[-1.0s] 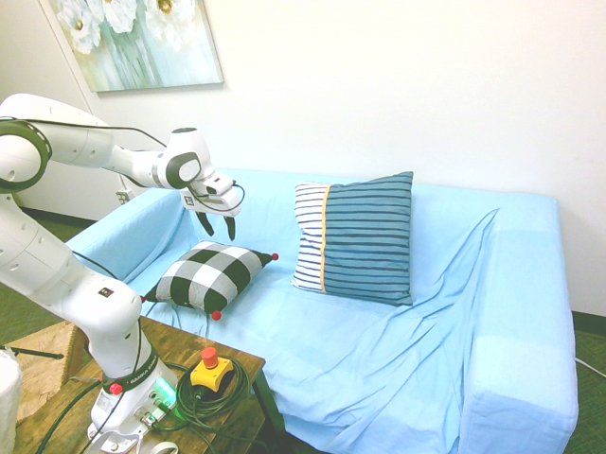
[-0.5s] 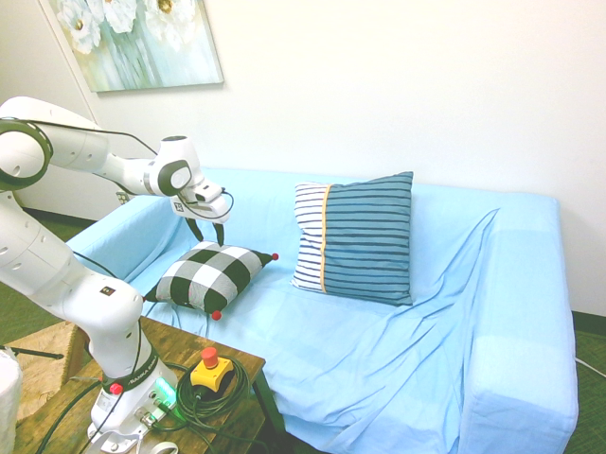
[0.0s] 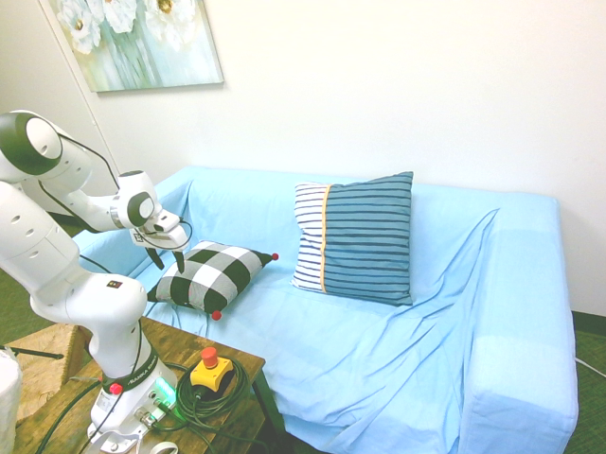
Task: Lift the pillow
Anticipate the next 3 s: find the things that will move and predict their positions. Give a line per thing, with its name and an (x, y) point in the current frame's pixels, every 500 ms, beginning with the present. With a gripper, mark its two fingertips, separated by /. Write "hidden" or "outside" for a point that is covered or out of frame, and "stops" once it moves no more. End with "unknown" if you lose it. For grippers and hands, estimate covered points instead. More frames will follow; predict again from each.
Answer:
black and white checkered pillow: (210, 276) (210, 276) (210, 276) (212, 273) (215, 258) (233, 234) (244, 226)
gripper: (182, 271)/(164, 268) (182, 310)/(165, 305) (189, 330)/(171, 325) (202, 312)/(185, 308) (211, 270)/(194, 266) (234, 221)/(218, 218) (242, 202)/(227, 199)

